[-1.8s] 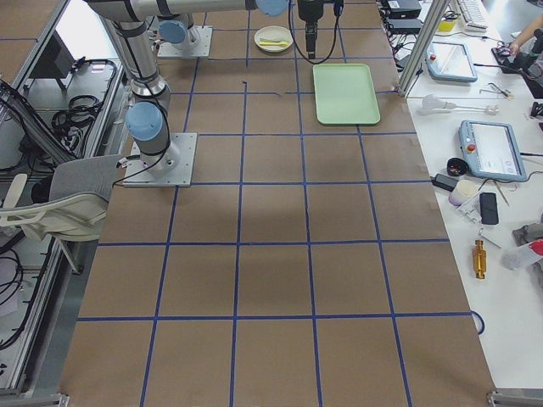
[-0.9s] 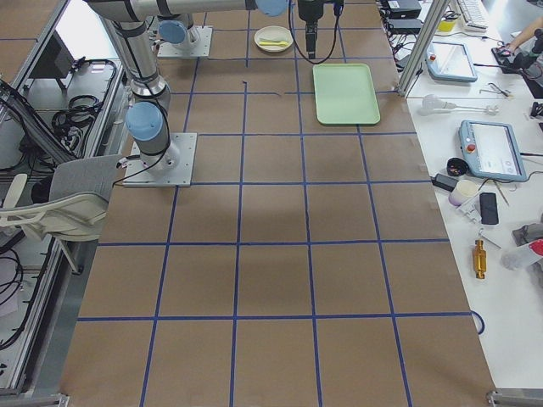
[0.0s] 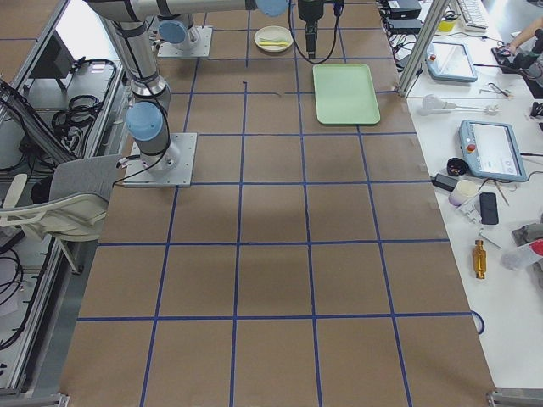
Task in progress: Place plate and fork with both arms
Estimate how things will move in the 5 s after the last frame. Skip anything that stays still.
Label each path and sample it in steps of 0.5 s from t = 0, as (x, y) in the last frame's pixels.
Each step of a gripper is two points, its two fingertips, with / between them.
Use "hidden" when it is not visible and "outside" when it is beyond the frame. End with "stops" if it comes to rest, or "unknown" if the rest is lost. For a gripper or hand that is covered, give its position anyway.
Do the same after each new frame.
robot's left gripper: outside outside outside outside outside outside outside/(283, 6) (279, 10)/(279, 15) (277, 20)/(277, 24) (275, 26)/(275, 29) (274, 28)/(275, 31)

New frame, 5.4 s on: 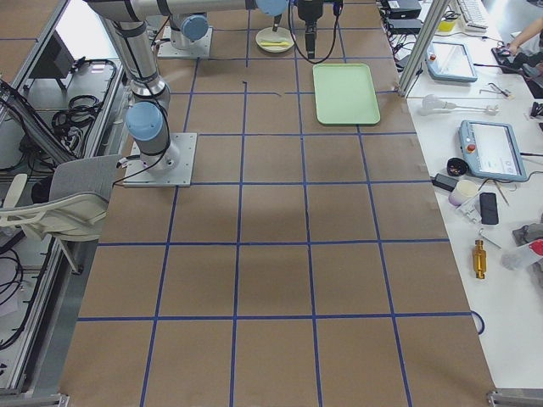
cream round plate: (275, 39) (278, 37) (291, 28) (305, 22) (316, 39) (327, 56) (336, 69) (338, 76) (341, 84) stops
yellow plastic fork: (275, 44) (278, 42) (291, 33) (305, 27) (316, 44) (327, 61) (335, 75) (337, 82) (340, 89) stops
pale green spoon: (272, 40) (275, 38) (288, 29) (302, 23) (313, 40) (324, 57) (332, 71) (334, 78) (336, 85) stops
robot's left gripper: (274, 31)/(274, 31) (276, 27)/(276, 27) (288, 14)/(288, 15) (308, 10)/(308, 10) (321, 22)/(321, 22) (329, 45)/(329, 45) (338, 64)/(338, 65) (338, 73)/(338, 73) (337, 69)/(338, 72) (331, 35)/(332, 43) outside/(312, 9)

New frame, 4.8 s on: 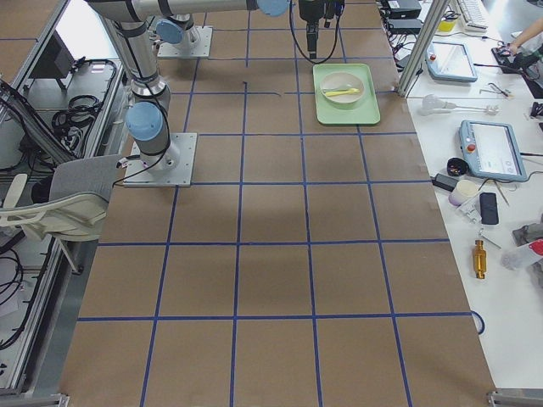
robot's left gripper: (320, 12)/(321, 21) outside outside outside outside/(287, 1) outside/(285, 4) stops
robot's right gripper: (315, 41)/(314, 58) (327, 45)/(327, 62) (346, 65)/(348, 81) (345, 86)/(347, 97) (343, 89)/(346, 97) (341, 93)/(344, 100) (342, 91)/(344, 99) (342, 90)/(344, 98) stops

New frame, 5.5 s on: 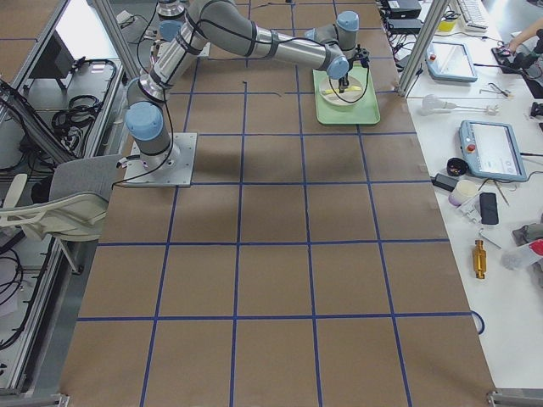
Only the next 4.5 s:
yellow plastic fork: (342, 90) (345, 103) (346, 110) (346, 112) stops
robot's right gripper: (341, 90)/(341, 93) (348, 99)/(348, 101) (343, 111)/(342, 114) (344, 112)/(344, 115) (343, 110)/(344, 118) (338, 98)/(339, 112) (324, 71)/(324, 86) (304, 47)/(303, 63) (298, 46)/(297, 62) (298, 45)/(297, 61)

